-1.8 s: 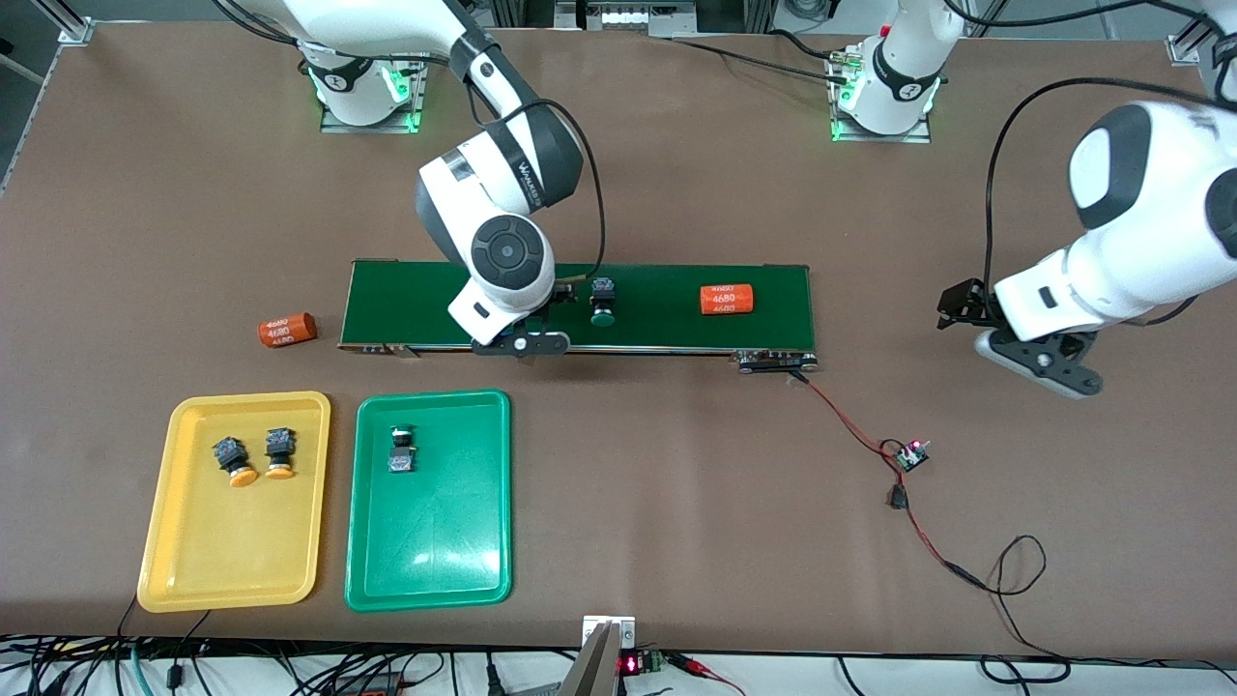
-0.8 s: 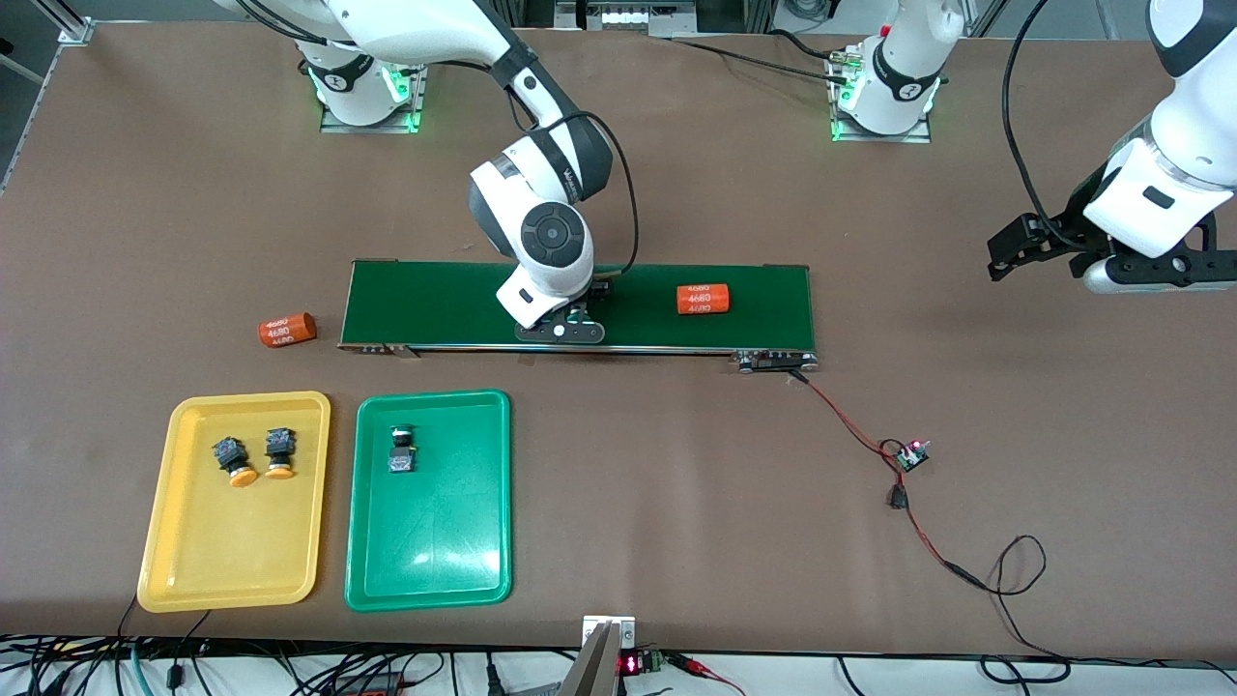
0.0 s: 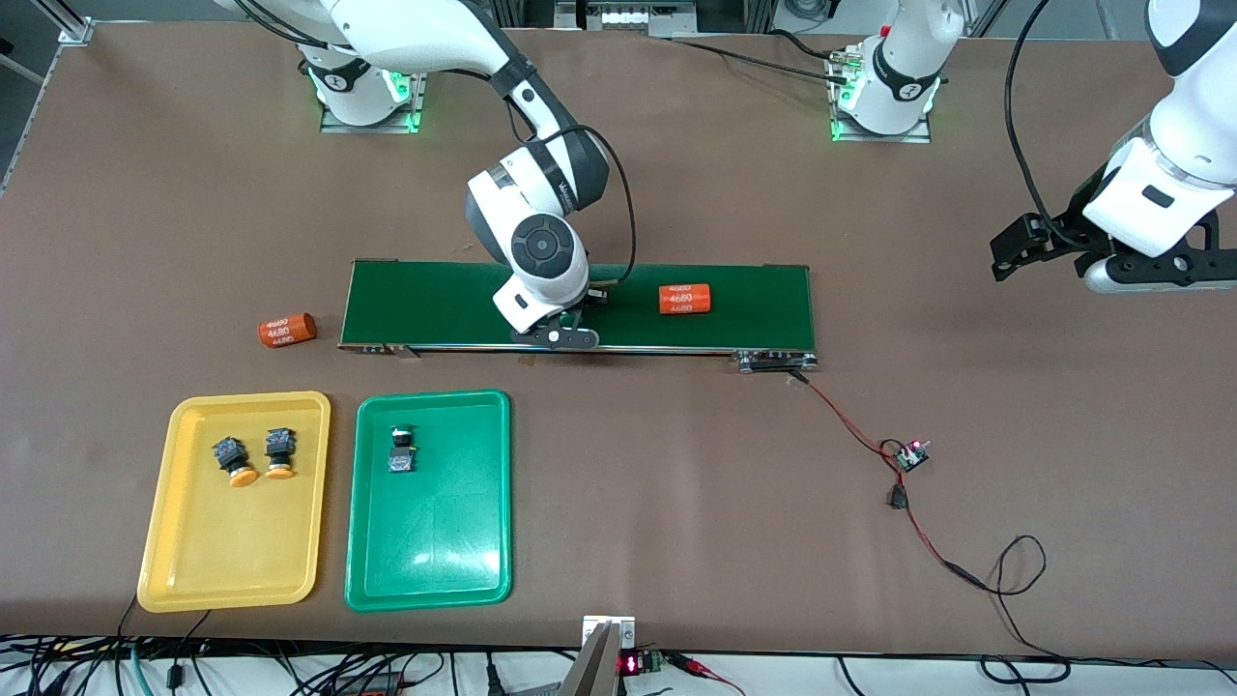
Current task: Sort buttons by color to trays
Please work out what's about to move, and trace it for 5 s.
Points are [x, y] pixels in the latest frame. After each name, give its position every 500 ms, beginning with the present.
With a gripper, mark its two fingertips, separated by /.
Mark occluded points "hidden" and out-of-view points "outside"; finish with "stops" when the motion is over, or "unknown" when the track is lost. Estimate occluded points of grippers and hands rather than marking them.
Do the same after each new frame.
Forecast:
green push button: [562, 305] [543, 324] [468, 382] [444, 421] [449, 437] stops
orange cylinder: [684, 298] [673, 298] [660, 298] [648, 298] [634, 298] [622, 298] [611, 298] [599, 298] [587, 297] [574, 296] [561, 296]
robot's right gripper: [555, 302]/[577, 305] [543, 322]/[566, 325] [466, 377]/[489, 382] [433, 428]/[456, 430] [437, 443]/[460, 443] [411, 447]/[463, 447] [368, 431]/[426, 432] [255, 402]/[320, 410] [162, 374]/[233, 382] [65, 342]/[140, 346] [56, 288]/[136, 289]

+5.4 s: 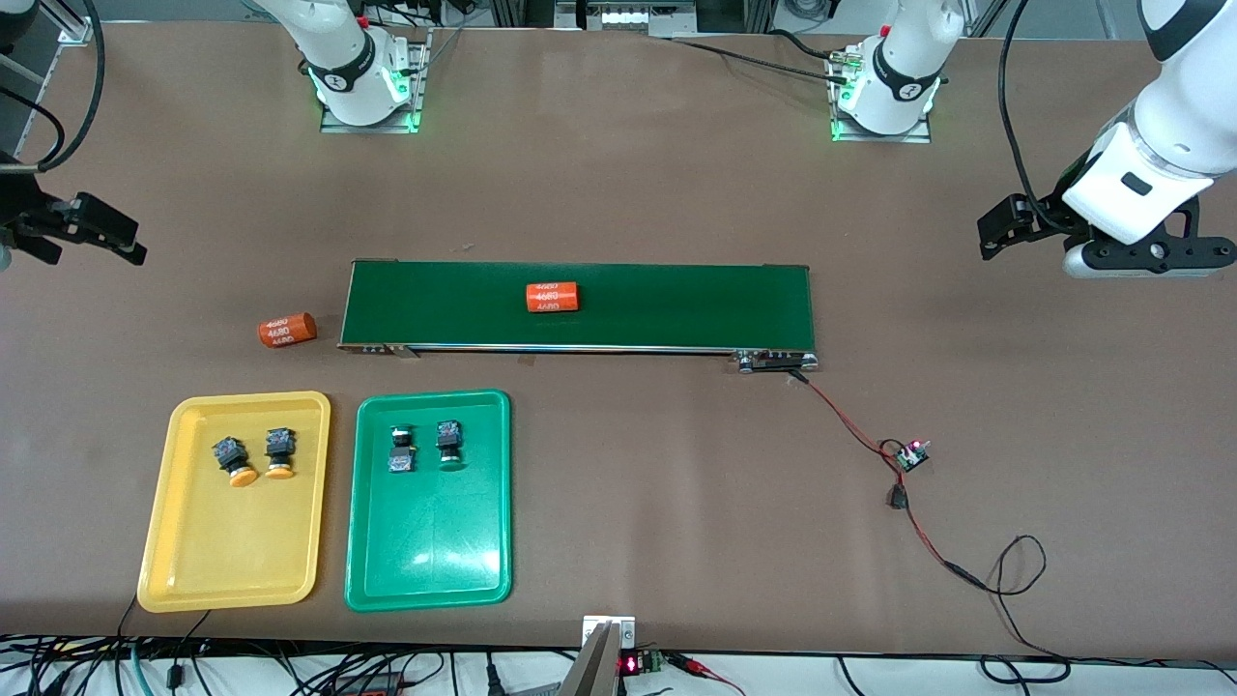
orange cylinder: [551, 296] [539, 296] [526, 296] [512, 296] [501, 296] [487, 296] [474, 296] [460, 296] [450, 295] [437, 294] [424, 294]
robot's right gripper: [60, 258]/[138, 259] [64, 246]/[142, 247] [69, 242]/[148, 242] [77, 238]/[154, 238] stops

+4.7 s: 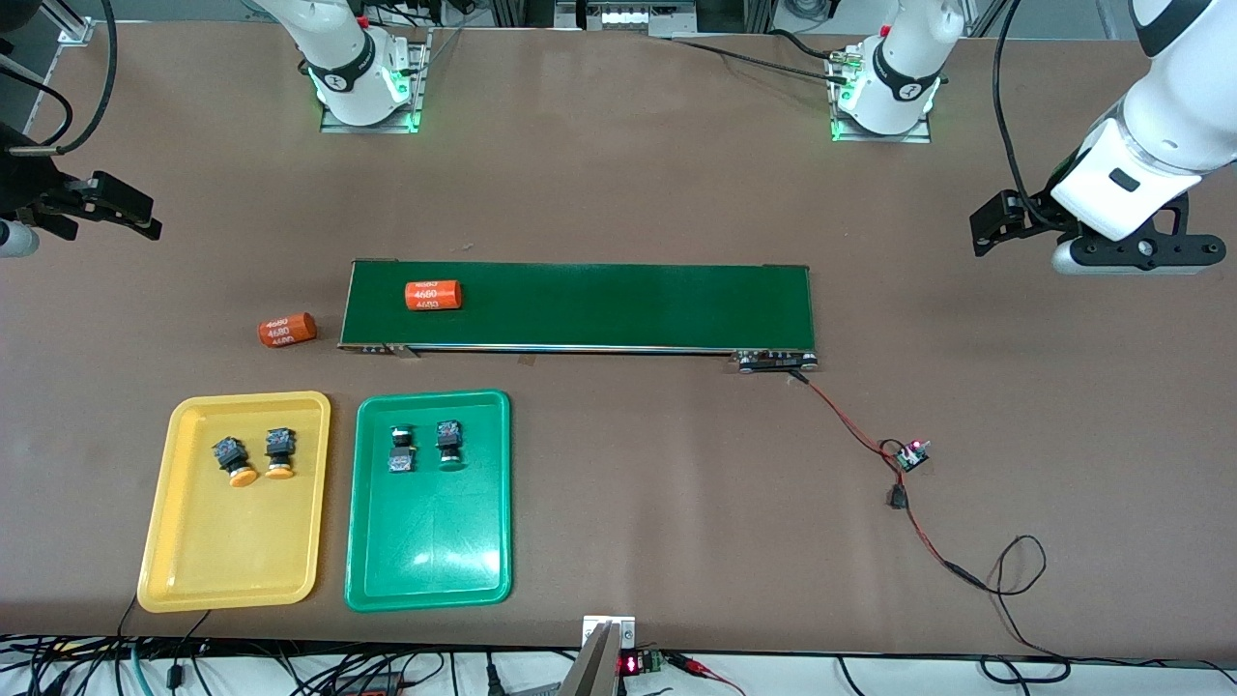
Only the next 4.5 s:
orange cylinder: [433, 294] [419, 294] [406, 294] [393, 294] [380, 294] [368, 294] [356, 292] [338, 295] [322, 339] [325, 348]

